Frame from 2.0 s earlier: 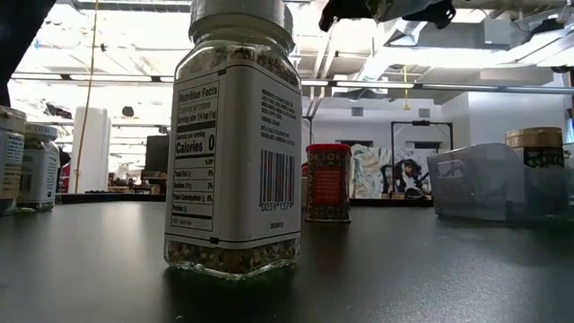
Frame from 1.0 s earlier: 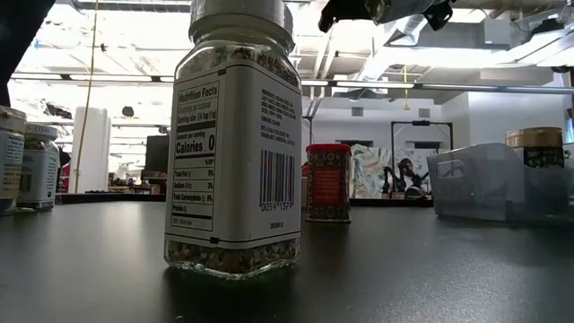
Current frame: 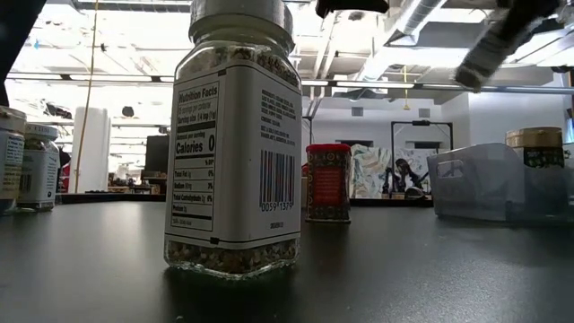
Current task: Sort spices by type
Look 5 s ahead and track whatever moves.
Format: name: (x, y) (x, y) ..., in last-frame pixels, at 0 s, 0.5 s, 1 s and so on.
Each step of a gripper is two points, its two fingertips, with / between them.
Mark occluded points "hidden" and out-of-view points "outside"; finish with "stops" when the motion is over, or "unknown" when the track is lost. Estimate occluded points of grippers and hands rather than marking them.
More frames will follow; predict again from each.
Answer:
glass spice jar with pale label: (496, 43) (531, 25) hidden hidden hidden hidden hidden hidden hidden hidden hidden
robot's left gripper: (386, 7)/outside (376, 5)/outside outside outside outside stops
robot's right gripper: (499, 39)/(486, 61) (544, 14)/(528, 41) outside outside outside outside outside outside outside outside outside

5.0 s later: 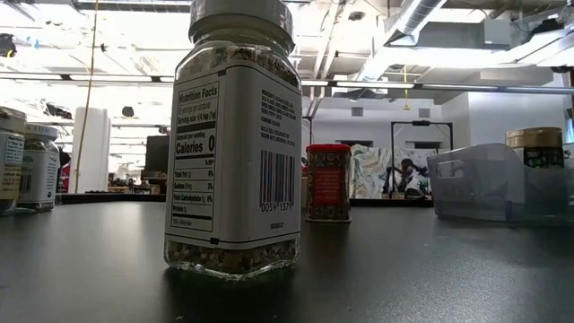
robot's right gripper: outside outside outside outside outside outside outside outside outside outside outside/(556, 20)

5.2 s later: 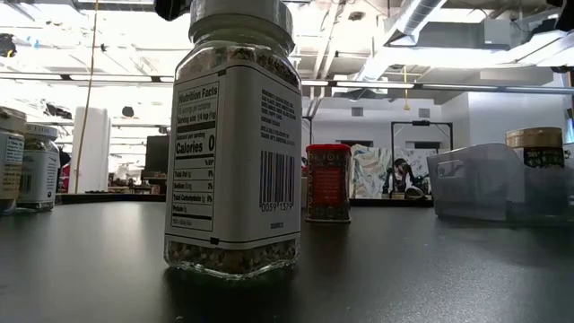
bagel sesame seasoning jar with white cap: (234, 139) (234, 139) (234, 139) (234, 139) (226, 139) (184, 140) (143, 140) (105, 132) (83, 125) (102, 155) (110, 161)
robot's left gripper: (272, 3)/outside (266, 38)/outside (284, 19)/outside outside (295, 56)/outside (269, 150)/(182, 126) (170, 161)/(151, 155) (113, 110)/(125, 118) (65, 137)/(107, 134) (80, 167)/(126, 169) (84, 170)/(153, 171)
robot's right gripper: outside/(559, 27) outside/(551, 44) outside/(549, 47) outside/(551, 48) (566, 23)/(551, 49) (566, 21)/(552, 48) (567, 22)/(551, 48) (569, 22)/(551, 48) stops

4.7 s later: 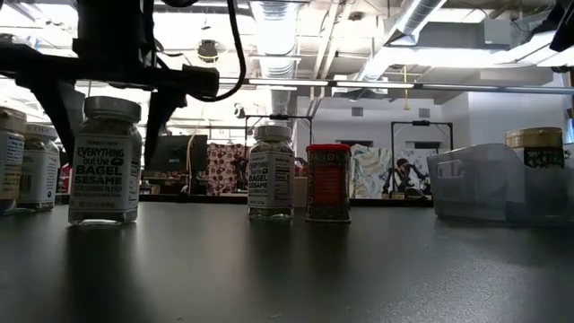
bagel sesame seasoning jar with white cap: (107, 161) (112, 161) (112, 161) (112, 161) (112, 161) (112, 161) (111, 161) (105, 161) (156, 104) (274, 38) (390, 22)
robot's left gripper: (75, 168)/(137, 171) (85, 170)/(154, 171) (79, 156)/(146, 158) (91, 98)/(145, 86) (146, 88)/(158, 69) (162, 85)/(145, 60) (140, 137)/(110, 124) (129, 147)/(109, 139) (159, 117)/(149, 102) (283, 32)/(301, 0) (414, 6)/outside
robot's right gripper: (572, 22)/(551, 47) (572, 22)/(551, 47) (572, 22)/(551, 47) (570, 22)/(551, 48) (545, 32)/(534, 54) (509, 46)/(510, 65) (504, 47)/(507, 66) (503, 47)/(507, 66) (525, 57)/(525, 73) (560, 69)/(552, 80) (545, 69)/(536, 78)

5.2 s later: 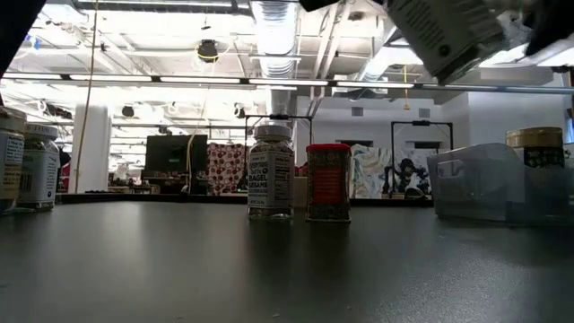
bagel sesame seasoning jar with white cap: (437, 16) (329, 38) (291, 96) (302, 130) (305, 150) stops
robot's left gripper: (407, 11)/outside (317, 38)/(336, 6) (287, 90)/(301, 68) (288, 136)/(305, 120) (294, 135)/(319, 119) (298, 119)/(332, 88) (244, 39)/(251, 14) outside (179, 15)/outside (148, 37)/outside (147, 41)/outside
robot's right gripper: (539, 39)/(525, 55) outside/(449, 9) outside/(431, 34) outside/(432, 35) outside/(433, 35) outside/(433, 34) outside outside outside/(274, 21) (279, 14)/(269, 56) outside/(266, 47)

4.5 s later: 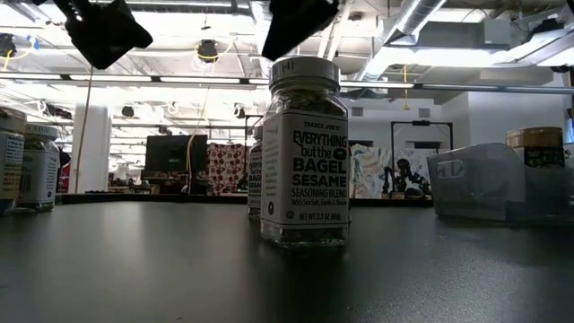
bagel sesame seasoning jar with white cap: (305, 153) (305, 153) (305, 153) (305, 153) (305, 153) (310, 143) (364, 81) (439, 2) hidden hidden hidden
robot's left gripper: (148, 37)/outside (147, 41)/outside (146, 45)/outside (146, 45)/outside (148, 45)/outside (149, 46)/outside (149, 46)/outside (151, 46)/outside (162, 51)/outside (170, 57)/(143, 2) (165, 65)/(136, 12)
robot's right gripper: (279, 14)/(269, 56) outside/(266, 47) (278, 9)/(269, 59) (316, 48)/(277, 86) (319, 116)/(281, 138) (312, 129)/(287, 145) (331, 15)/(318, 52) outside outside outside outside

